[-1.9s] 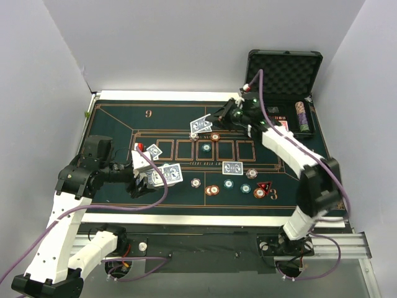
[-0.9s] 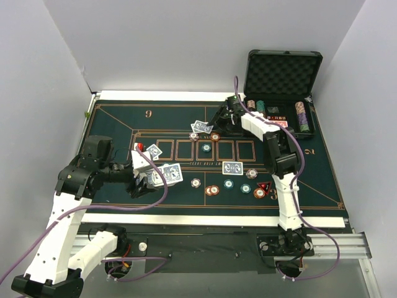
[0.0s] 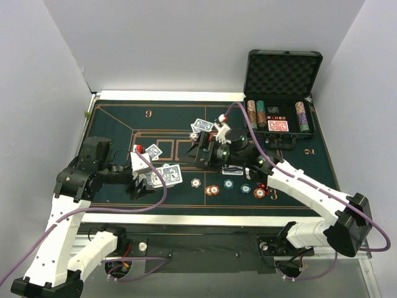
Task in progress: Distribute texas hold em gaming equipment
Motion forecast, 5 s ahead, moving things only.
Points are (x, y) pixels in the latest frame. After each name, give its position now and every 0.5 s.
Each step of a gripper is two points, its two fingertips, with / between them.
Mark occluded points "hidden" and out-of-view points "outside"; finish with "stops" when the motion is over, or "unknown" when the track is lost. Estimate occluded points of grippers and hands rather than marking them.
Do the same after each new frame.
blue-backed playing card: (167, 175) (167, 175) (167, 174) (174, 171) (181, 168) (189, 165) (188, 166) (189, 167) (192, 168) (195, 168) (196, 166)
ten of spades card: hidden hidden hidden (173, 174) (175, 173) (180, 171) stops
right gripper: (181, 158)/(184, 161) (167, 169)/(173, 173) (166, 176)/(169, 179) (175, 172)/(177, 174) (184, 169)/(185, 170) (192, 165)/(193, 167) (190, 167)/(191, 169) (191, 170)/(192, 172) (195, 172)/(196, 174) (199, 171)/(200, 172) (201, 168)/(202, 170)

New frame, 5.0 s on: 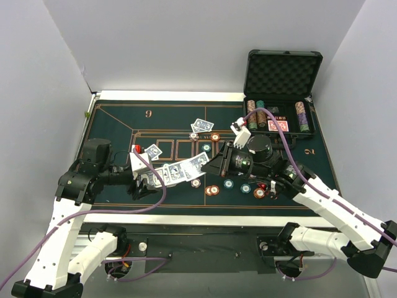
blue-backed playing card: (196, 166) (201, 158) (218, 154) (232, 163) (233, 167) (233, 166) (233, 167) (233, 167) hidden hidden hidden
ten of spades card: (182, 171) (183, 170) (183, 170) (184, 169) (184, 169) (184, 169) (184, 169) (184, 171) (184, 170) (188, 168) (191, 168)
right gripper: (201, 168)/(202, 170) (208, 158)/(209, 160) (225, 153)/(226, 155) (237, 161)/(238, 163) (238, 164)/(239, 166) (240, 161)/(246, 165) (228, 145)/(236, 150) (187, 158)/(193, 161) (175, 168)/(179, 171) (183, 167)/(185, 169) (189, 167)/(190, 169)

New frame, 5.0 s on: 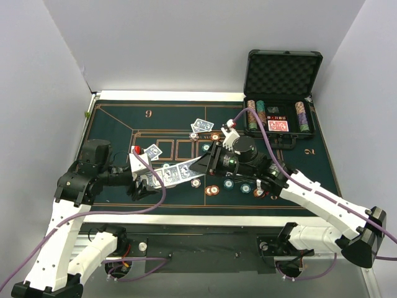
ten of spades card: (192, 168) (203, 158) (211, 151) (201, 148) (180, 150) (170, 152) (168, 156) (179, 152) (184, 149) stops
right gripper: (189, 167)/(190, 169) (202, 156)/(203, 158) (210, 148)/(212, 149) (199, 143)/(202, 143) (178, 146)/(180, 146) (169, 150)/(171, 151) (165, 154)/(170, 156) (167, 154)/(178, 153) (177, 143)/(189, 143) (196, 151)/(210, 152) (203, 153)/(215, 154)

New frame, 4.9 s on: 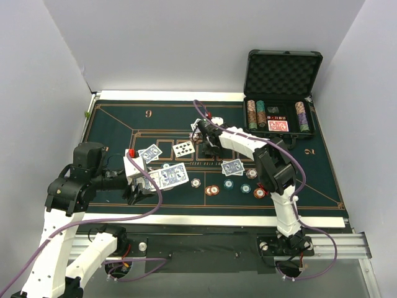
blue-backed playing card: (233, 167) (233, 167) (233, 167) (233, 167) (233, 167) (233, 167) (233, 167) (237, 169) (241, 172) (241, 172) hidden
blue-backed playing card: (233, 168) (233, 168) (233, 168) (233, 168) (233, 168) (233, 168) (233, 168) (237, 171) (242, 173) (243, 173) hidden
right gripper: (203, 154)/(215, 155) (201, 147)/(213, 148) (200, 139)/(211, 141) (201, 145)/(212, 146) (195, 140)/(207, 141) (190, 138)/(203, 140) (198, 150)/(211, 152) (210, 161)/(223, 163) (213, 151)/(223, 155) (200, 142)/(207, 147) (178, 163)/(183, 166)

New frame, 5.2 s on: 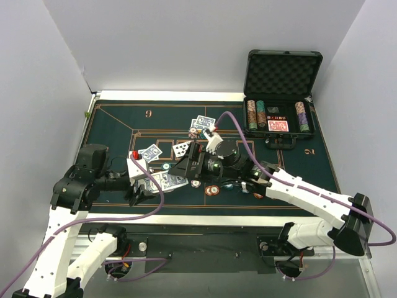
low spades playing card: (173, 178) (173, 178) (180, 177) (186, 177) (192, 174) (196, 170) (214, 150) (219, 140) hidden (183, 144) (180, 149)
right gripper: (168, 171)/(174, 175) (168, 174)/(171, 177) (177, 173)/(179, 174) (185, 171)/(186, 173) (193, 166)/(195, 168) (202, 163)/(203, 165) (222, 142)/(223, 144) (218, 133)/(220, 135) (196, 136)/(198, 137) (181, 141)/(184, 141) (175, 147)/(179, 147)

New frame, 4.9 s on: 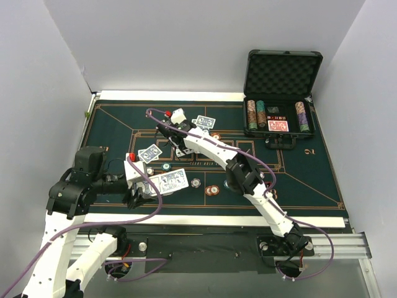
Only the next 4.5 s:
low spades playing card: (179, 149) (185, 151) (189, 152) stops
blue-backed playing card: (174, 181) (173, 181) (173, 181) (173, 181) (172, 181) (173, 181) (173, 182) (175, 180) (180, 178) (193, 170)
right gripper: (176, 147)/(178, 147) (174, 148)/(182, 150) (173, 147)/(185, 149) (173, 145)/(185, 145) (176, 130)/(188, 131) (173, 148)/(181, 150) (168, 168)/(175, 171) (169, 177)/(172, 180) (177, 175)/(178, 177) (191, 167)/(193, 168)

